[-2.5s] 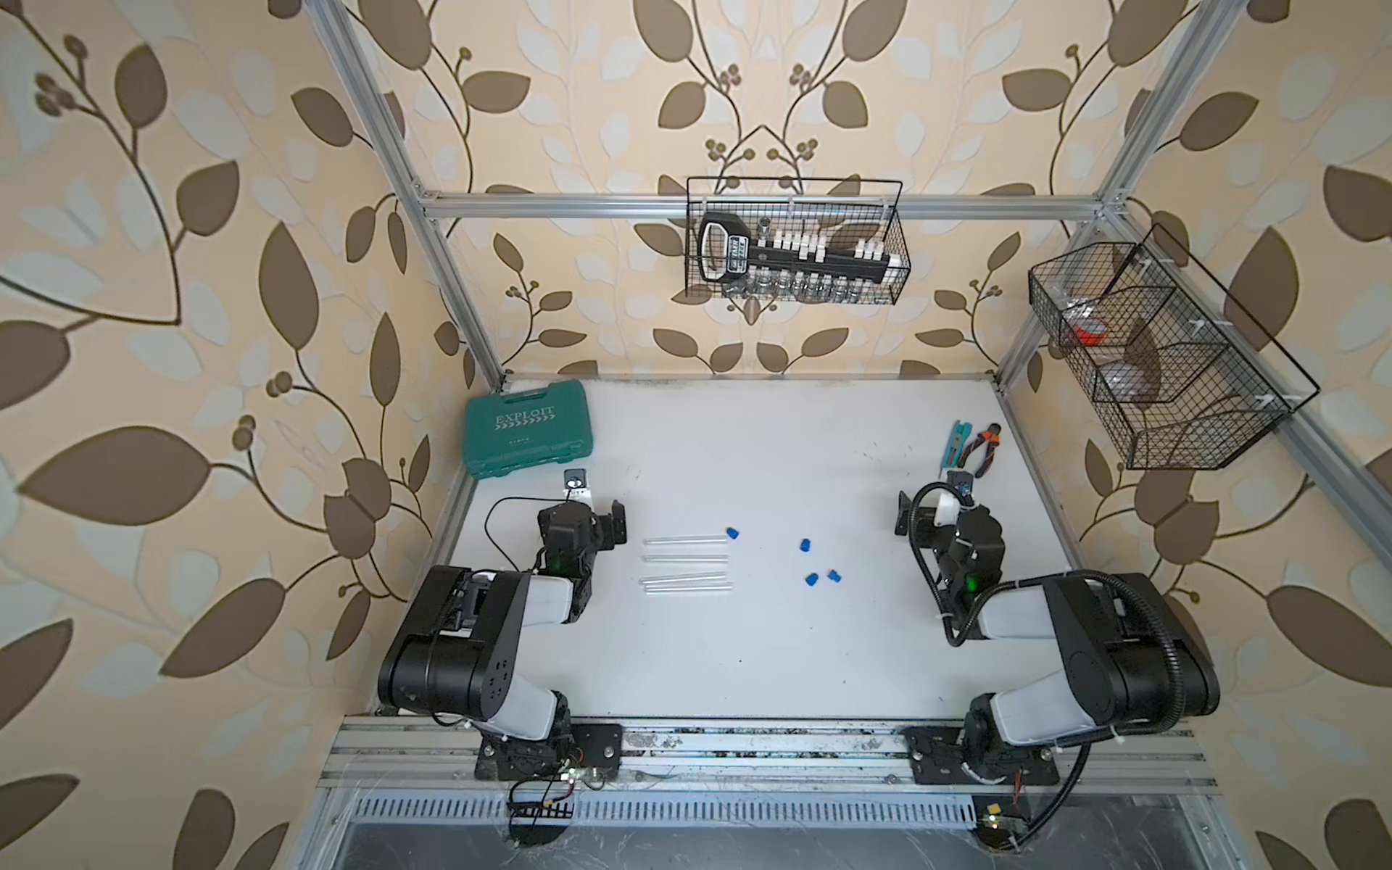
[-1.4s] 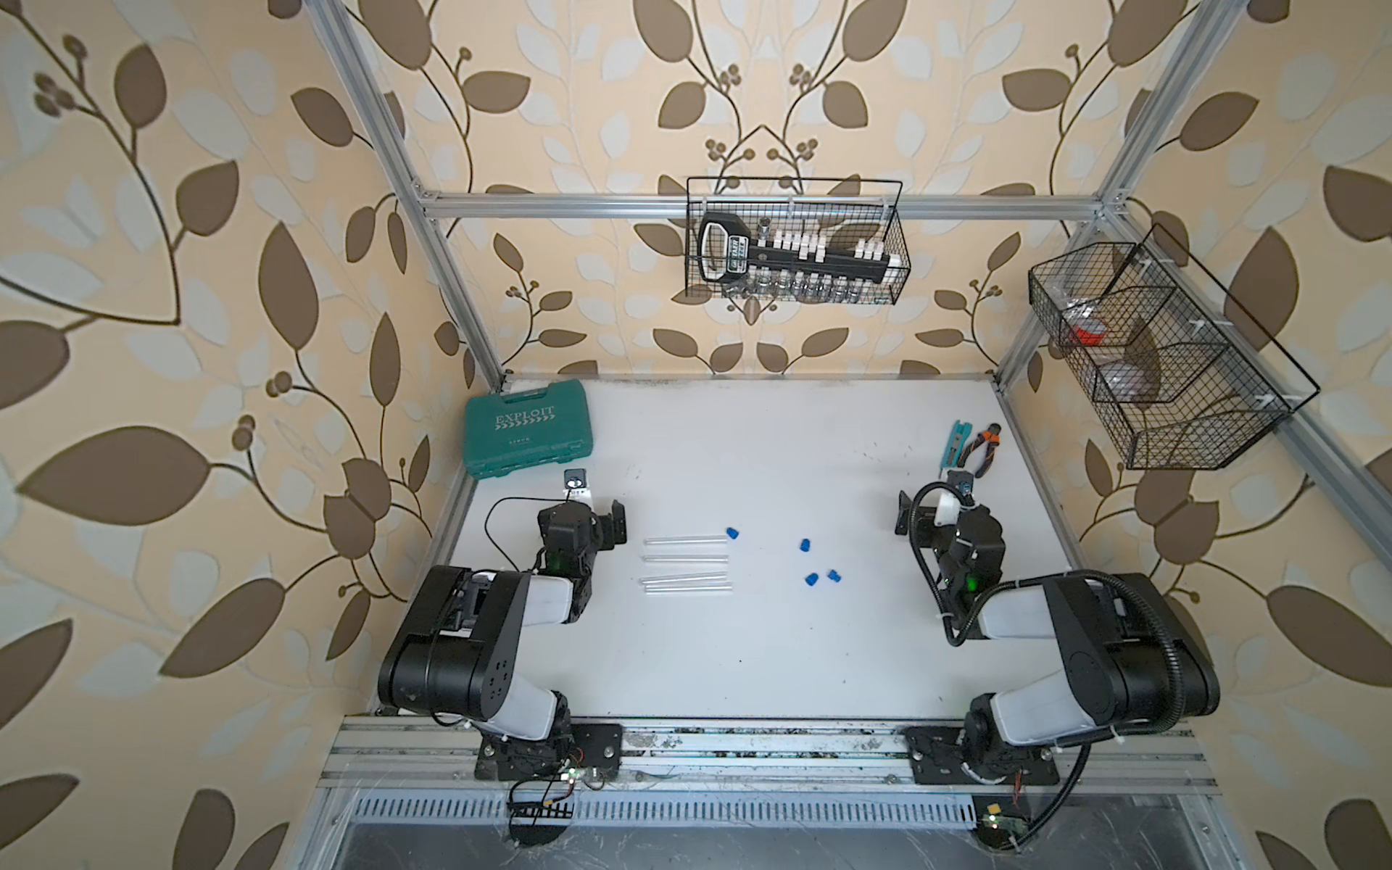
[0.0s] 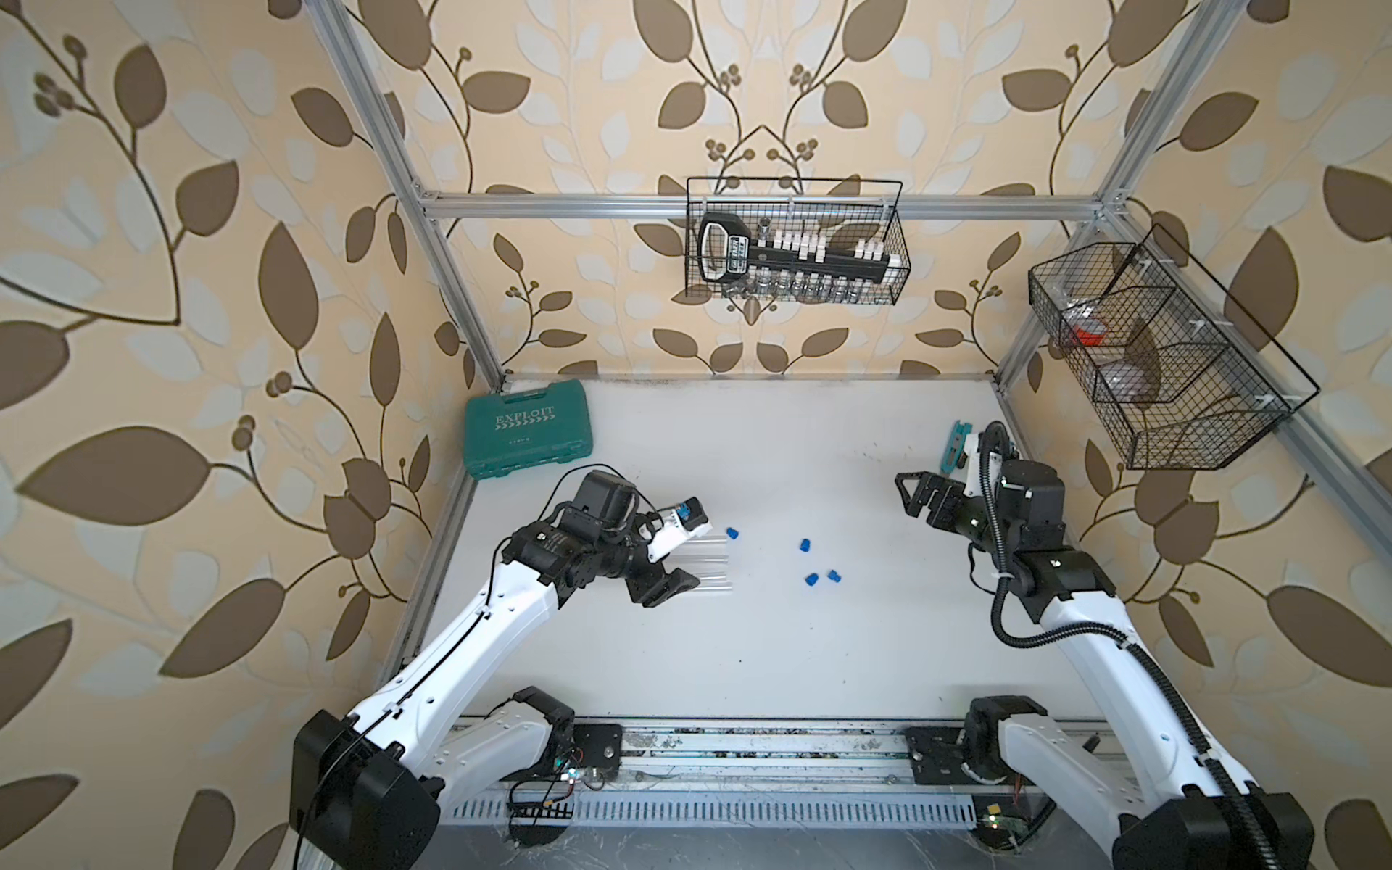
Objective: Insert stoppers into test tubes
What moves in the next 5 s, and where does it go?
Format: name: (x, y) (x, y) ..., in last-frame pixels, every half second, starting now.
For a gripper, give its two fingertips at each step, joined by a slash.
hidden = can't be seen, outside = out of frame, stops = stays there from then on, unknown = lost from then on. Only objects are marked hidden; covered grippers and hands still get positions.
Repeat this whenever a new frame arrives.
robot's left gripper: (679, 545)/(694, 582) (682, 577)/(685, 602) (685, 581)/(686, 602) (684, 588)/(685, 604) (686, 584)/(687, 601) (687, 585)/(687, 599) (686, 581)/(687, 595) (685, 584)/(685, 596) (686, 583)/(686, 590) (686, 585)/(686, 591) (705, 580)/(706, 587)
robot's right gripper: (899, 478)/(945, 492) (898, 480)/(944, 494) (900, 480)/(946, 495) (901, 480)/(947, 494) (901, 480)/(947, 495) (902, 480)/(948, 495) (902, 481)/(948, 495) (902, 481)/(949, 495) (903, 480)/(950, 494) (901, 481)/(947, 495) (854, 518)/(886, 533)

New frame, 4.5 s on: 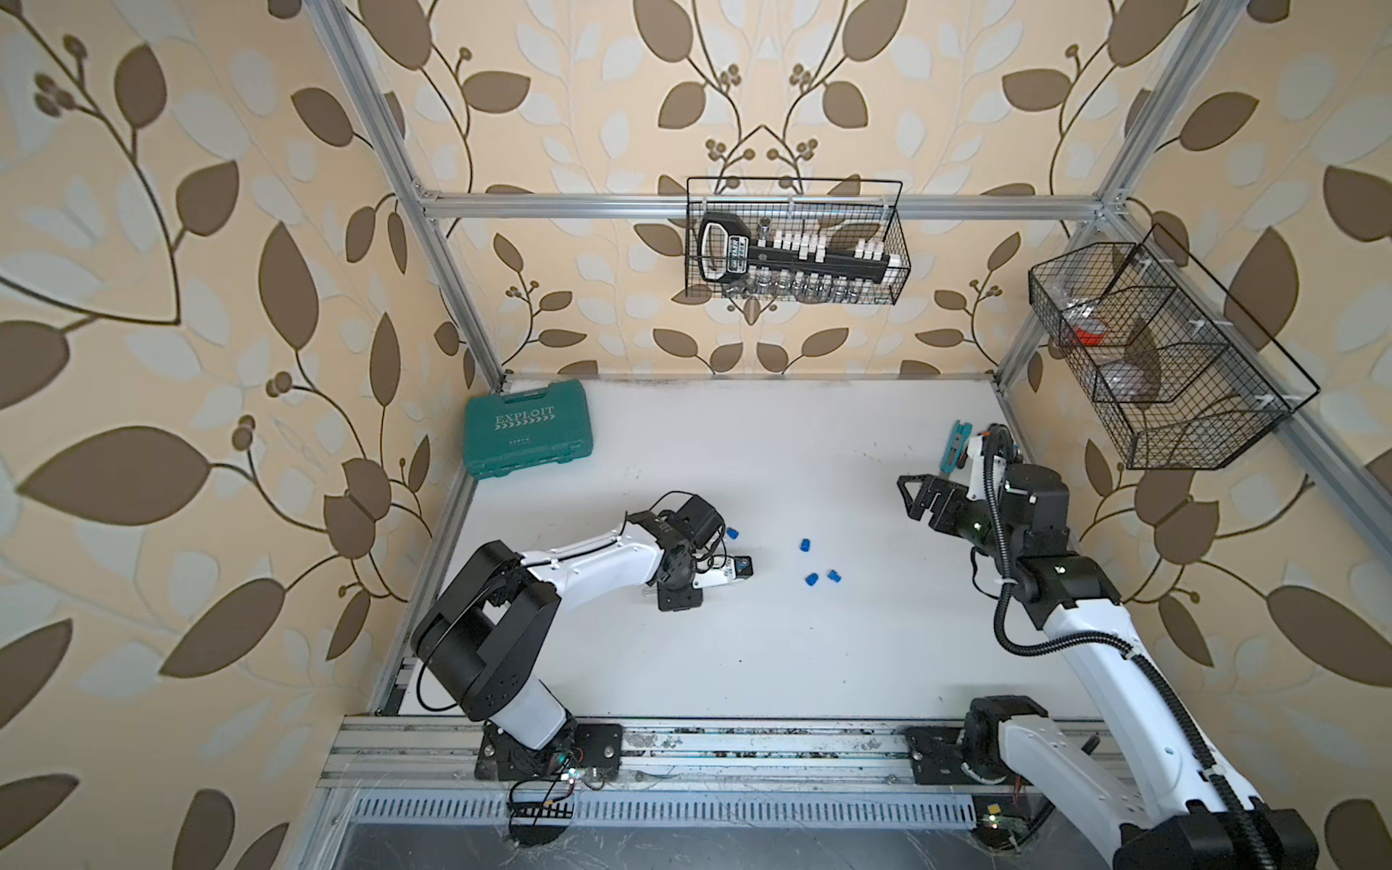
robot's left gripper: (686, 585)/(686, 591) (705, 580)/(706, 587) (720, 581)/(721, 587) stops
robot's right gripper: (901, 481)/(947, 495) (854, 518)/(887, 533) (782, 563)/(806, 571) (759, 566)/(777, 573) (750, 568)/(762, 572) (747, 568)/(757, 571) stops

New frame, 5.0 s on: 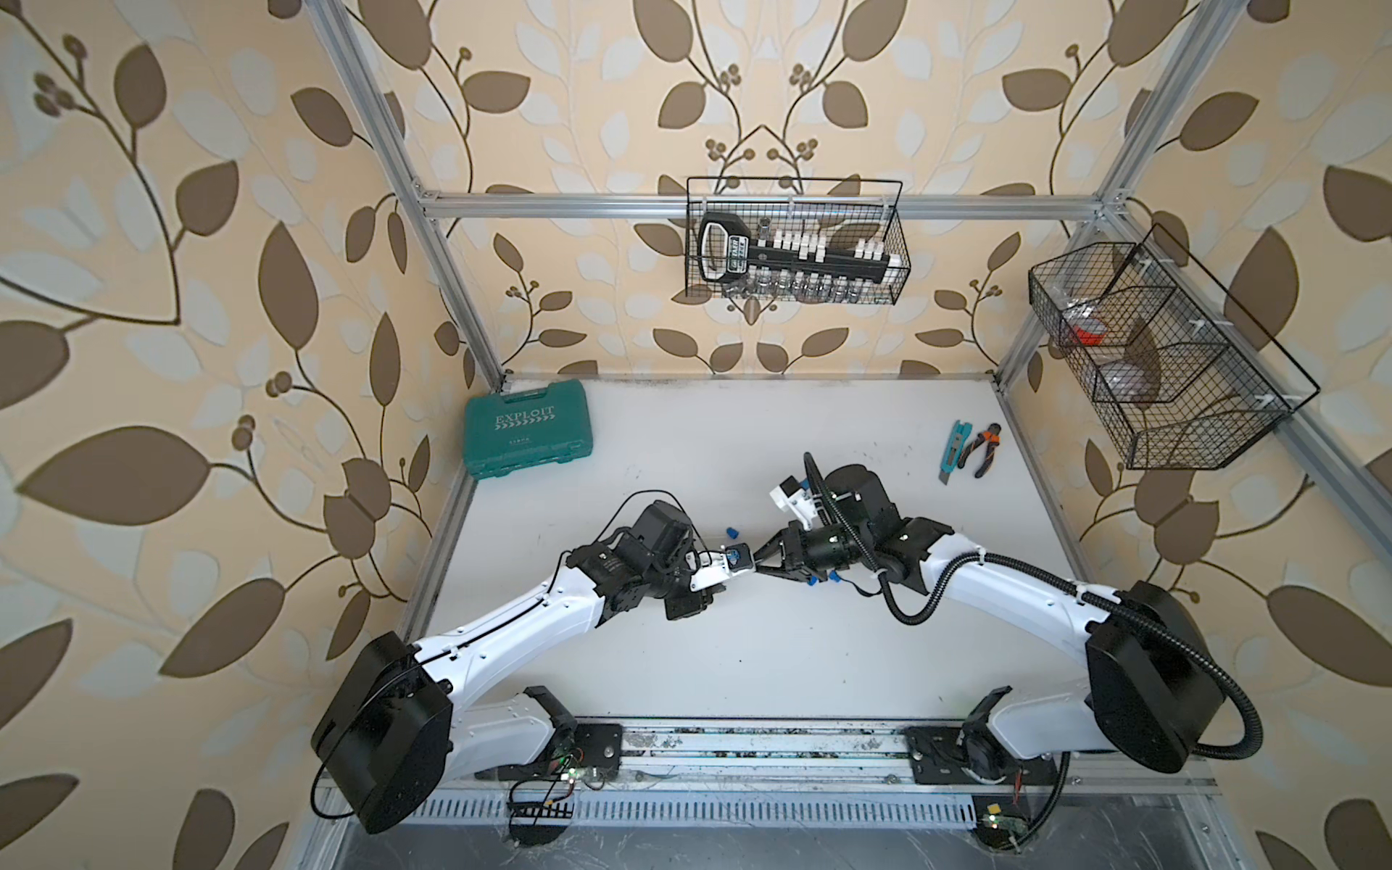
small blue stopper: hidden (805, 544) (805, 544) hidden hidden hidden hidden hidden (807, 524) (796, 557) (780, 580)
robot's left gripper: (720, 580)/(721, 587) (715, 577)/(717, 585) (709, 542)/(713, 548) (702, 534)/(706, 540) (701, 533)/(706, 539) (701, 533)/(705, 539) (701, 533)/(705, 539) (701, 531)/(706, 538) (704, 531)/(707, 538) (703, 547)/(704, 555) (707, 554)/(707, 562)
robot's right gripper: (748, 564)/(750, 566) (773, 527)/(787, 534) (833, 532)/(856, 535) (800, 555)/(825, 557) (800, 550)/(820, 553) (800, 547)/(812, 548) (802, 545)/(811, 547) (805, 541)/(810, 542) (804, 503)/(809, 502) (795, 563)/(798, 559) (774, 589)/(776, 584)

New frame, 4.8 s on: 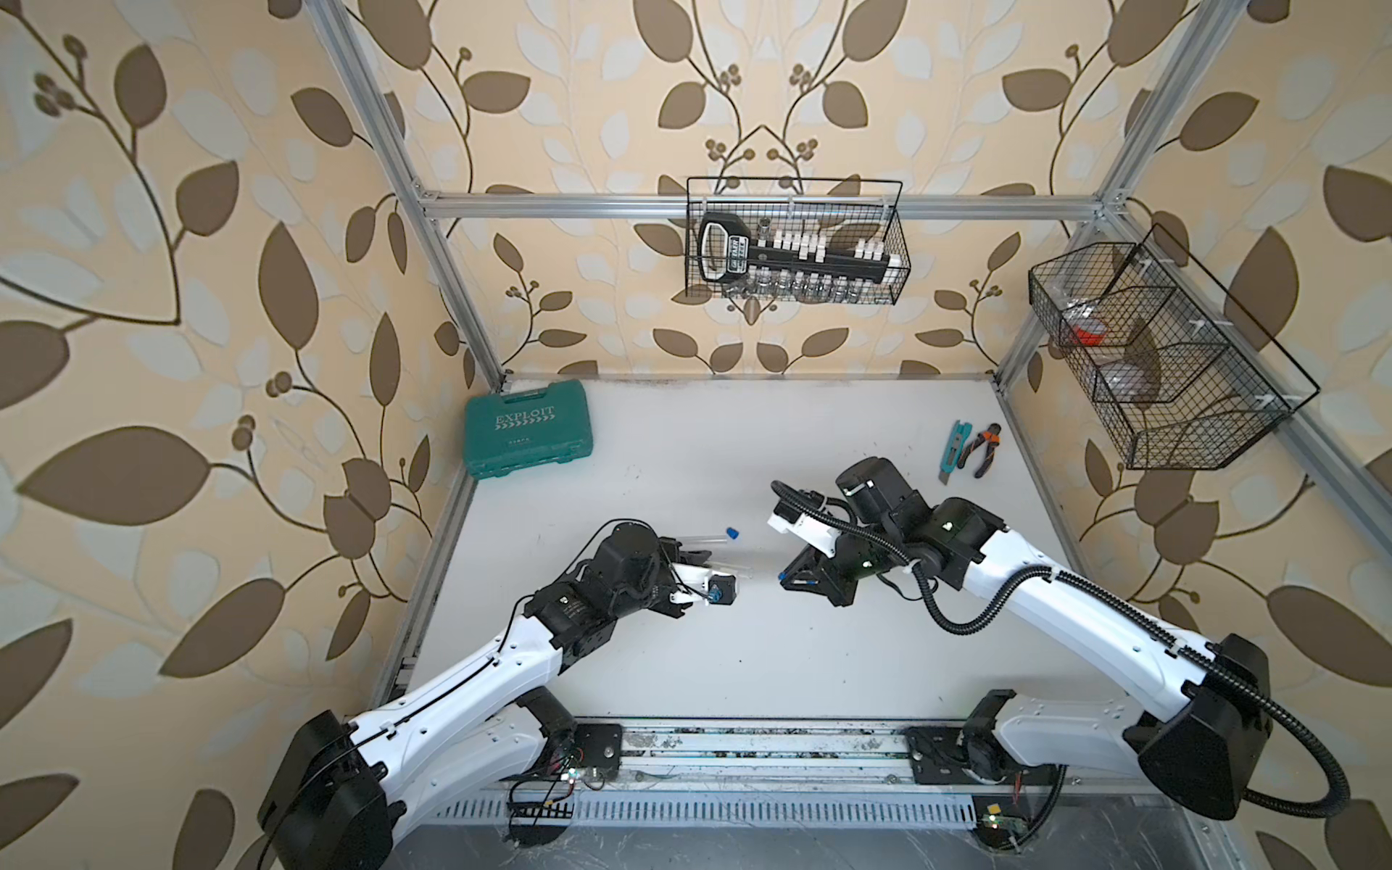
small blue stopper: (785, 579) (772, 582) (761, 589) (762, 606) (763, 623) (776, 648) (832, 665) (870, 638) (900, 629) (920, 633) (922, 635)
robot's left gripper: (706, 554)/(706, 562) (708, 555)/(707, 563) (709, 557)/(708, 564) (706, 557)/(705, 564) (703, 560)/(702, 567) (718, 582)/(715, 588) (713, 583)/(711, 590) (710, 567)/(710, 575) stops
robot's right gripper: (783, 585)/(785, 580) (769, 591)/(771, 586) (760, 590)/(762, 585) (755, 589)/(757, 584) (751, 595)/(753, 590) (727, 557)/(731, 551) (783, 506)/(794, 501) (852, 587)/(882, 589) (884, 607)/(913, 618) (907, 621)/(929, 632) (914, 629)/(929, 638)

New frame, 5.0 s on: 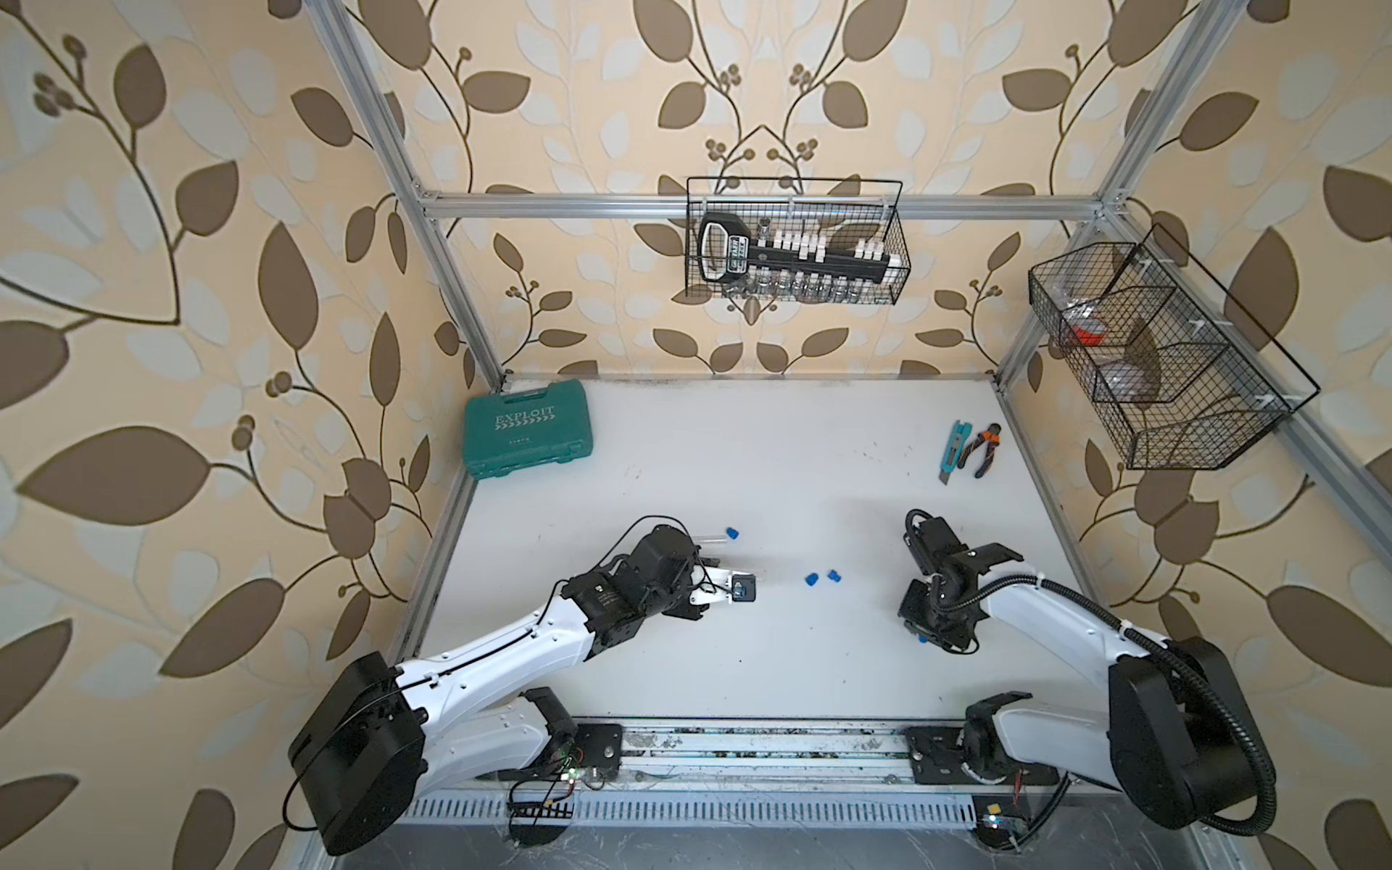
small blue stopper: (922, 635) (900, 627) (874, 619) (844, 616) (840, 616) (840, 616) (840, 616) (840, 616) hidden hidden hidden
robot's right gripper: (914, 630)/(929, 638) (917, 632)/(923, 635) (874, 614)/(879, 618) (840, 614)/(844, 618) (837, 611)/(848, 623) (864, 512)/(893, 524) (865, 565)/(877, 537) (868, 618)/(859, 591) (854, 625)/(844, 603) stops

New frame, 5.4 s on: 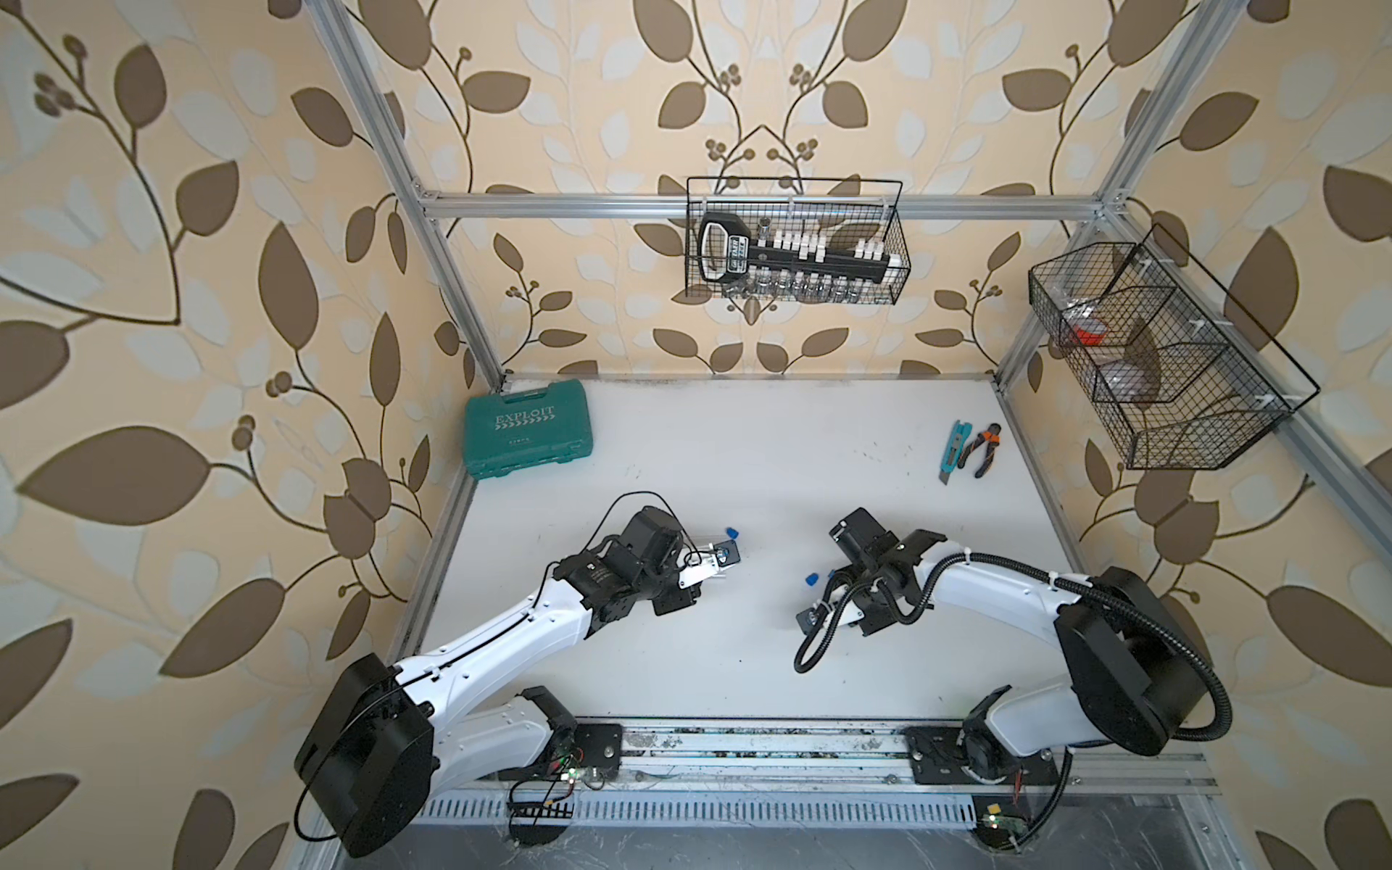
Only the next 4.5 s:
small blue stopper: hidden hidden (814, 602) (799, 599) (785, 596) (781, 599) (784, 605) stops
robot's left gripper: (699, 565)/(701, 573) (697, 564)/(699, 572) (692, 560)/(694, 567) (700, 571)/(701, 578) (710, 578)/(709, 585) (697, 581)/(696, 588) (667, 587)/(666, 594) stops
robot's right gripper: (845, 619)/(840, 610) (842, 619)/(840, 613) (820, 609)/(820, 604) (803, 600)/(803, 597) (791, 603)/(791, 600) (786, 604)/(787, 600) (791, 617)/(792, 612) (786, 623)/(788, 609) (785, 628)/(788, 608) (787, 606)/(796, 591)

